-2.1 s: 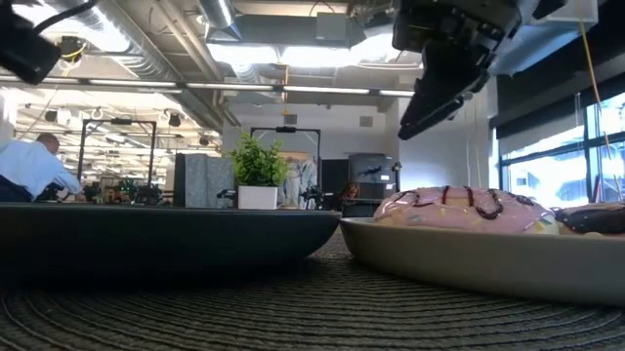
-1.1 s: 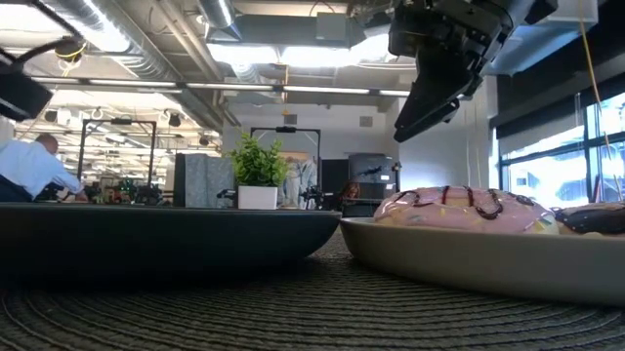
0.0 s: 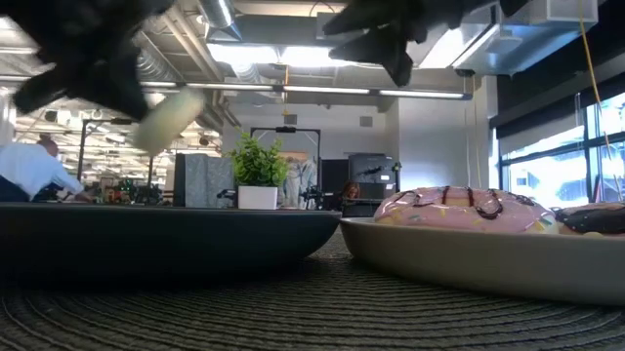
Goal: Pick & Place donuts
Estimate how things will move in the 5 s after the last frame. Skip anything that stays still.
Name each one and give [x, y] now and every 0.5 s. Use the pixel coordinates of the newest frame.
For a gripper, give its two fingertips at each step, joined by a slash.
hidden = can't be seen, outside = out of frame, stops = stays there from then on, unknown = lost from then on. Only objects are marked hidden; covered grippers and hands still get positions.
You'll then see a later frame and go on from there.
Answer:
green frosted donut: [168, 121] [245, 80] [307, 46] [312, 40] [320, 37] [324, 41] [324, 43] [359, 35] [501, 22] [507, 82] [512, 142]
robot's left gripper: [158, 129]/[158, 129] [275, 65]/[276, 64] [294, 56]/[294, 55] [298, 48]/[299, 47] [306, 38]/[306, 38] [308, 38]/[309, 36] [302, 42]/[307, 35] [265, 33]/[271, 24] [256, 42]/[262, 34] [258, 50]/[264, 41] [259, 51]/[265, 42]
robot's right gripper: [325, 34]/[329, 57] outside/[316, 17] outside/[329, 3] outside/[326, 9] [320, 4]/[332, 25] [328, 30]/[335, 38] [330, 32]/[333, 36] [338, 24]/[340, 29] [478, 29]/[473, 41] [483, 113]/[478, 122] [490, 192]/[485, 197]

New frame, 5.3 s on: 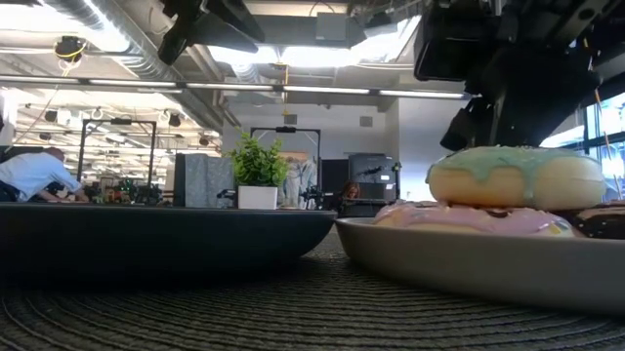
robot's left gripper: [258, 51]/[265, 42] [254, 56]/[259, 48] [51, 87]/[35, 74] outside outside outside outside outside outside [40, 139]/[31, 135] [105, 192]/[98, 191]
robot's right gripper: [495, 183]/[480, 196] [492, 101]/[466, 134] [463, 94]/[450, 122] [445, 102]/[436, 127] stops

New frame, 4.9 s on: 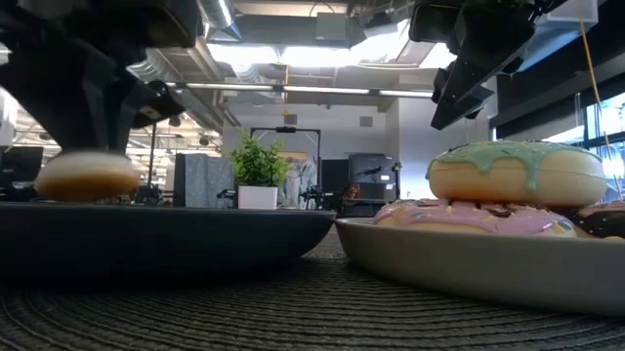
chocolate frosted donut: [87, 175] [78, 209] [79, 216] [79, 216] [80, 216] [83, 216] [85, 222] hidden hidden hidden hidden
robot's left gripper: [110, 180]/[104, 178] [92, 222]/[84, 222] [99, 223]/[91, 223] [103, 223]/[88, 222] [111, 224]/[79, 221] [113, 225]/[83, 220] [120, 218]/[79, 208] [166, 158]/[146, 133] [237, 123]/[231, 97] [246, 126]/[244, 102] [246, 126]/[244, 102]
robot's right gripper: [447, 104]/[437, 128] [447, 104]/[436, 128] [447, 104]/[436, 128] [447, 104]/[436, 128] [447, 104]/[436, 128] [447, 104]/[436, 128] [447, 104]/[436, 127] [481, 113]/[472, 140] outside outside outside

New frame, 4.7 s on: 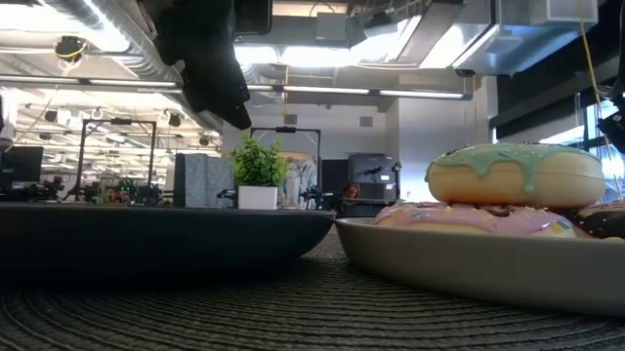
brown donut with sprinkles: hidden hidden hidden hidden [497, 123] [370, 160] [349, 189] [345, 208] [320, 210] [301, 213] hidden
robot's left gripper: [246, 126]/[244, 102] [246, 126]/[244, 102] [246, 126]/[244, 102] [245, 126]/[244, 102] [237, 128]/[236, 103] [200, 97]/[201, 73] [204, 65]/[208, 38] [207, 65]/[211, 38] [207, 65]/[211, 38] [207, 64]/[212, 37] [214, 73]/[221, 49]
robot's right gripper: outside outside outside outside [496, 115]/[496, 116] [369, 149]/[369, 150] [347, 203]/[348, 204] [347, 205]/[349, 206] [310, 182]/[312, 184] [304, 210]/[306, 212] [318, 185]/[326, 194]

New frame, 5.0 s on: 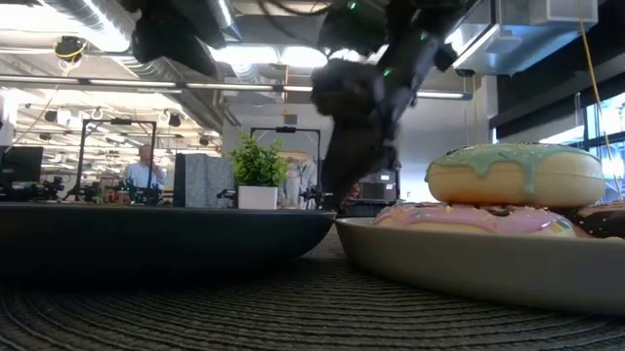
brown donut with sprinkles: hidden hidden hidden hidden hidden hidden [247, 110] [208, 142] [189, 193] [199, 212] [200, 215]
robot's left gripper: [214, 73]/[221, 49] [285, 98]/[291, 80] [285, 202]/[292, 200] [282, 229]/[291, 229] [288, 222]/[294, 221] [288, 224]/[289, 224] [288, 145]/[288, 145] [213, 142]/[213, 142] [202, 185]/[202, 185] [207, 200]/[207, 200] [214, 203]/[214, 203]
robot's right gripper: [318, 185]/[326, 194] [381, 134]/[386, 147] [387, 128]/[392, 142] [387, 128]/[392, 142] [387, 129]/[392, 142] [387, 129]/[392, 142] [387, 129]/[392, 142] [381, 134]/[387, 144] stops

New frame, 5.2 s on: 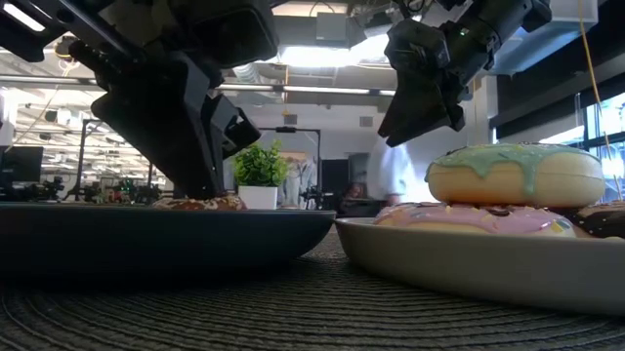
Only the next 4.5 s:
robot's left gripper: [212, 205]/[212, 205] [202, 212]/[202, 212] [205, 212]/[203, 211] [201, 218]/[188, 213] [225, 79]/[217, 65] [177, 40]/[170, 27] [156, 41]/[148, 29] [157, 70]/[151, 60] [165, 86]/[160, 78] [168, 91]/[165, 83]
robot's right gripper: [380, 136]/[387, 145] [380, 136]/[387, 145] [380, 136]/[387, 145] [380, 136]/[387, 145] [398, 91]/[402, 105] [491, 43]/[483, 65] outside/[522, 23] outside/[539, 13] outside/[549, 12] [537, 46]/[518, 59]

